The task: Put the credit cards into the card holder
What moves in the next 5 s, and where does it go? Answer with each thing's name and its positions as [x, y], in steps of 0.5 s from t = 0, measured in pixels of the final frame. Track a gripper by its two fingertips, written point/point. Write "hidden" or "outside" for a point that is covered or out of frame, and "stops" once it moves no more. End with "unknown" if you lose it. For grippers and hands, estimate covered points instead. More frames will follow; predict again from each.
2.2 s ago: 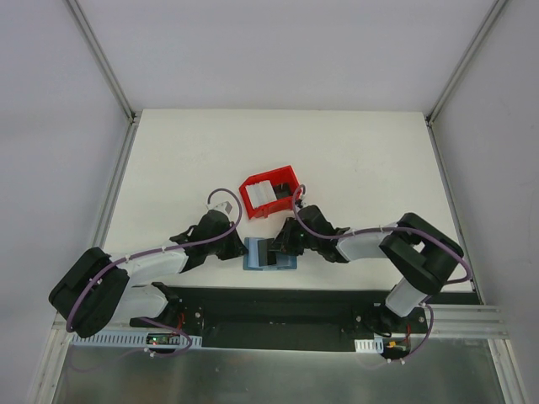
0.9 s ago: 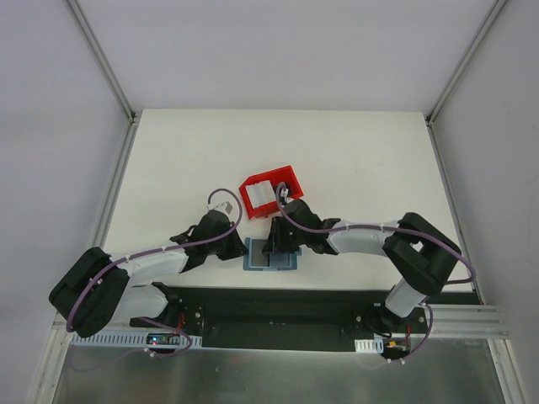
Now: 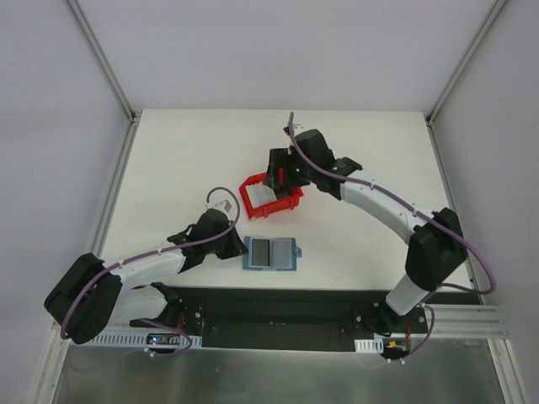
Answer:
robot's right gripper: [265, 182]/[284, 180] [263, 187]/[282, 186] [261, 191]/[279, 190] [259, 191]/[275, 191] [264, 188]/[274, 189] [261, 189]/[277, 189] [260, 191]/[277, 190] [261, 193]/[275, 192] [263, 192]/[273, 191] [267, 189]/[271, 189] [274, 186]/[274, 186]

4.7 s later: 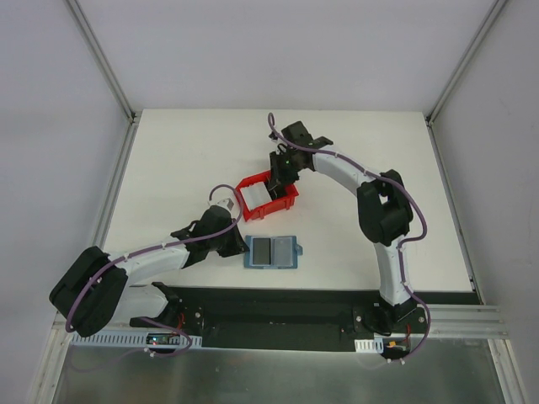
black credit card: [274, 188] [276, 180] [277, 202] [280, 249] [289, 242] [290, 241] [286, 242] [289, 242] [293, 244] [294, 247] [277, 244]
robot's left gripper: [249, 248]/[249, 248] [249, 248]/[249, 248] [251, 246]/[251, 246] [253, 243]/[253, 243] [264, 242]/[264, 242] [244, 254]/[244, 254] [243, 256]/[243, 256] [247, 255]/[247, 255] stops
robot's right gripper: [270, 188]/[271, 188] [279, 178]/[279, 178] [282, 198]/[282, 198] [283, 248]/[283, 248] [288, 243]/[288, 243] [292, 239]/[292, 239] [287, 241]/[287, 241] [284, 245]/[284, 245] [297, 243]/[297, 243] [296, 246]/[296, 246] [279, 242]/[279, 242]

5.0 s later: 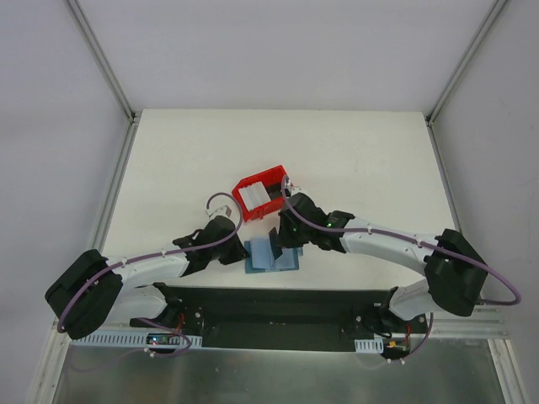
black credit card: [275, 243] [270, 247] [274, 249] [276, 247] [276, 249] [276, 249] [275, 250] [274, 250] [273, 250] [273, 251] [268, 252]
robot's right gripper: [277, 242]/[277, 242] [272, 245]/[272, 245] [278, 248]/[278, 248] [279, 245]/[279, 245] [279, 248]/[279, 248] [281, 246]/[281, 246] [277, 249]/[277, 249] [277, 249]/[277, 249] [274, 249]/[274, 249] [277, 251]/[277, 251] [270, 252]/[270, 252]

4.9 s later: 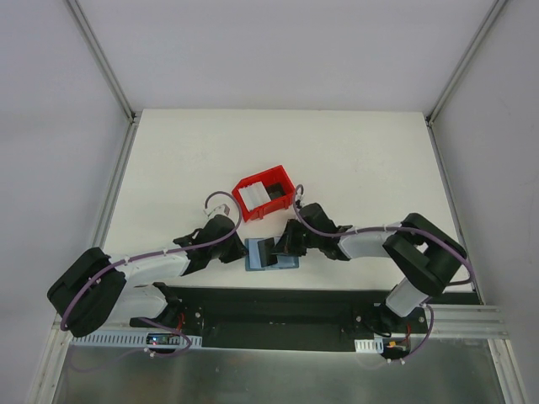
black credit card: [268, 252] [267, 252] [263, 252] [260, 252] [258, 252] [256, 252] stops
robot's right gripper: [271, 252]/[271, 252] [270, 252]/[274, 253] [264, 254]/[270, 255] [264, 256]/[266, 256] [262, 254]/[269, 254] [266, 229]/[283, 226] [257, 196]/[275, 193] [256, 187]/[273, 185] [252, 193]/[270, 191] [254, 192]/[267, 191] [262, 191]/[266, 191]

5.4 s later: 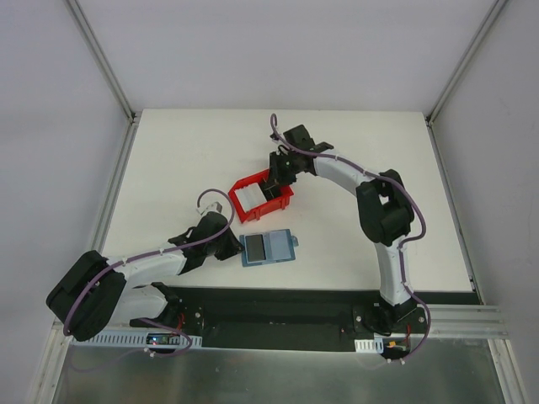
black credit card: [269, 188] [273, 181] [282, 194] [288, 234] [290, 237] [287, 242] [278, 242] [282, 241] [288, 240] stops
robot's right gripper: [266, 188]/[267, 188] [275, 180]/[275, 180] [290, 179]/[290, 179] [291, 233]/[291, 233] [293, 233]/[293, 233] [291, 238]/[291, 238] [281, 238]/[281, 238] [262, 238]/[262, 238] [268, 222]/[268, 222] [296, 235]/[296, 235] [294, 238]/[294, 238]

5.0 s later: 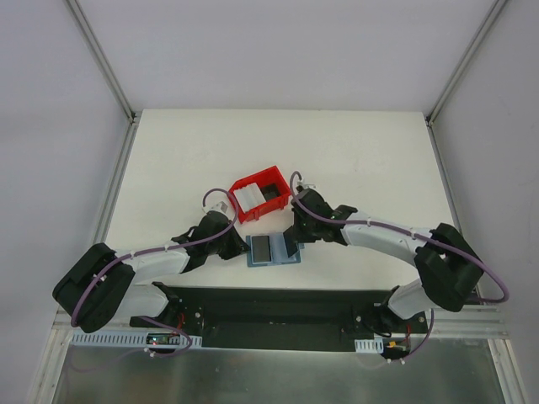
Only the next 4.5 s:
black credit card: [290, 241] [274, 239] [258, 237] [267, 237] [279, 239] [281, 244] [282, 246] stops
robot's right gripper: [294, 238]/[294, 238] [276, 237]/[276, 237] [260, 237]/[260, 237] [262, 225]/[262, 225] [284, 238]/[284, 238] [285, 241]/[285, 241] [287, 241]/[287, 241] [285, 243]/[285, 243] stops

